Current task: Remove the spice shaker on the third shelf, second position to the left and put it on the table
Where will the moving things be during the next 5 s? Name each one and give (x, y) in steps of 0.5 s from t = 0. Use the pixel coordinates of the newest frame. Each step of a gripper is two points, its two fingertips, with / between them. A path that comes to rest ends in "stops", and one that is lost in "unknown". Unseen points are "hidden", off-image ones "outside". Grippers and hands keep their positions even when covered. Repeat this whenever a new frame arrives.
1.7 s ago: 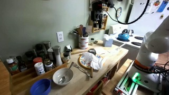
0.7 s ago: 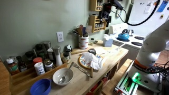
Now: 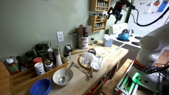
gripper: (115, 24)/(108, 20) (114, 23)/(107, 18) (108, 17)/(103, 12) (107, 14)/(103, 7) (106, 9)/(103, 2) (106, 8)/(103, 1) (103, 7)/outside (102, 7)/(100, 0) (102, 7)/(99, 0) (101, 7)/(99, 0) (100, 7)/(98, 0)

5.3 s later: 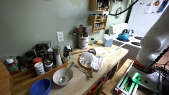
gripper: (100, 7)/(98, 1) (101, 7)/(99, 1) (103, 7)/(101, 1) (104, 8)/(101, 2) (105, 9)/(101, 3) (105, 9)/(102, 3) (107, 5)/outside (108, 1)/outside outside outside outside

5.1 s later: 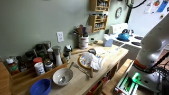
gripper: outside (105, 0)/outside (104, 1)/outside (102, 1)/(98, 0) (102, 2)/(98, 1) (102, 2)/(98, 1) (100, 3)/(98, 2) (101, 3)/(98, 2) (101, 2)/(99, 2) (103, 1)/outside outside

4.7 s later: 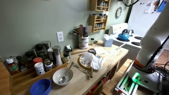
glass spice shaker with black lid: (101, 2) (102, 2) (104, 1) (107, 3) (107, 10) (105, 20) (103, 28) (102, 30) (99, 34) (98, 40) (97, 43)
gripper: outside outside outside outside (109, 5)/(106, 5) (107, 17)/(104, 17) (104, 26)/(101, 27) (104, 26)/(101, 26) (100, 31)/(97, 32) (99, 37)/(96, 37) (98, 40)/(95, 40)

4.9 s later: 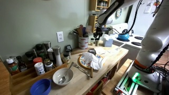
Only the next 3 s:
gripper: (98, 39)/(96, 40) (98, 41)/(95, 42) (97, 40)/(94, 41) (96, 40)/(93, 41) (96, 41)/(92, 41) (98, 39)/(94, 40) (104, 34)/(100, 34)

